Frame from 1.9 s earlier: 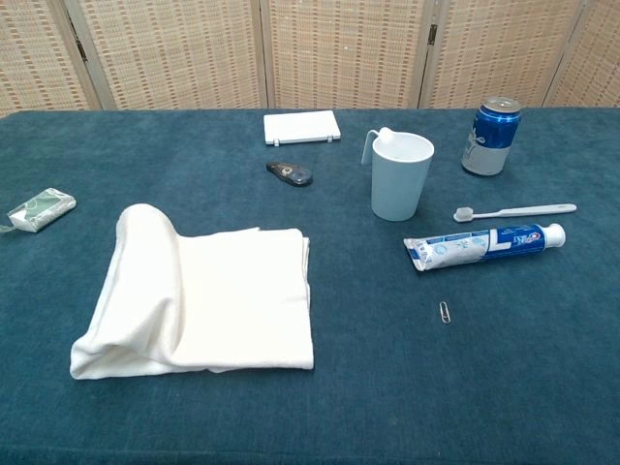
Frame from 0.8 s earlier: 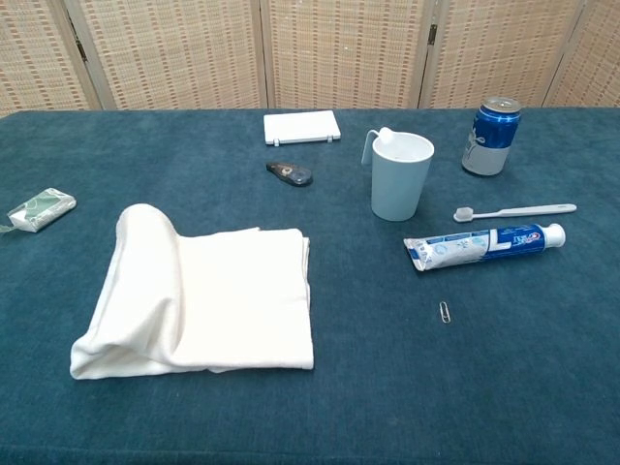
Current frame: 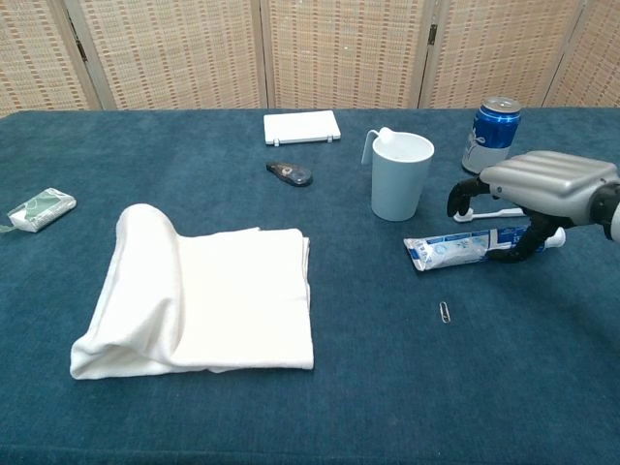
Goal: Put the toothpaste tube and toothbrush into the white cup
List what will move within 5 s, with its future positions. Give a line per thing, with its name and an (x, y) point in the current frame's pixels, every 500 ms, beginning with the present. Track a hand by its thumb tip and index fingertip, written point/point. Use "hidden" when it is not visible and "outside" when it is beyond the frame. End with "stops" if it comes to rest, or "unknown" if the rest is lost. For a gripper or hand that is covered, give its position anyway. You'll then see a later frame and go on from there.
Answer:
blue and white toothpaste tube: (483, 246) (484, 246) (486, 250) (482, 236) (473, 112) (424, 59) (389, 65) (388, 97) (395, 130) (397, 139) (398, 140)
right robot hand: (488, 254)/(450, 213) (476, 268)/(441, 231) (464, 262)/(441, 233) (457, 238)/(438, 210) (461, 94)/(452, 51) (418, 25)/(421, 4) (387, 40)/(395, 12) (386, 75)/(394, 43) (394, 109)/(401, 79) (402, 118)/(407, 71) (436, 106)/(435, 52)

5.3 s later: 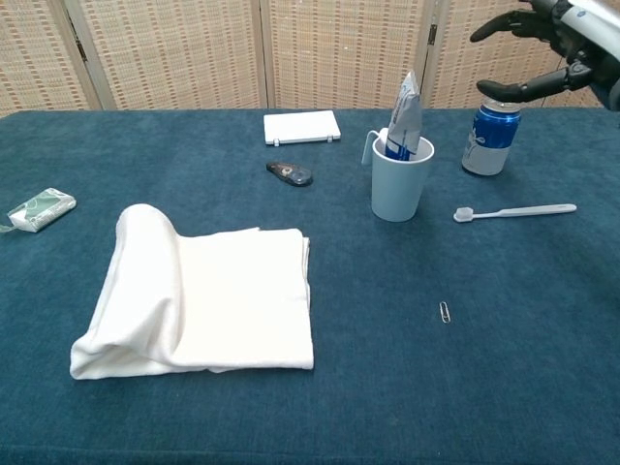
white toothbrush: (515, 212) (515, 212) (515, 212) (515, 212) (515, 212) (518, 213) (514, 189) (490, 128) (462, 58) (429, 63) (421, 77)
right robot hand: (479, 86)/(472, 39) (542, 147)/(515, 104) (554, 195)/(535, 174) (529, 209)/(516, 196) (510, 217)/(503, 206) (508, 220)/(506, 209) (505, 196)/(504, 184) (484, 131)/(486, 119) (458, 57)/(464, 46) (425, 57)/(432, 48) (418, 70)/(424, 59)

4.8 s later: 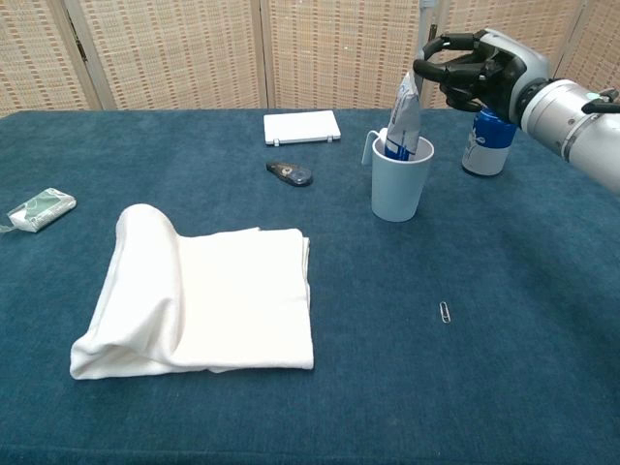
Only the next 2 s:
white toothbrush: (419, 76) (424, 79) (396, 136) (388, 138) (385, 139)
right robot hand: (415, 65)/(422, 56) (423, 77)/(427, 64) (449, 75)/(442, 60) (511, 80)/(496, 65) outside

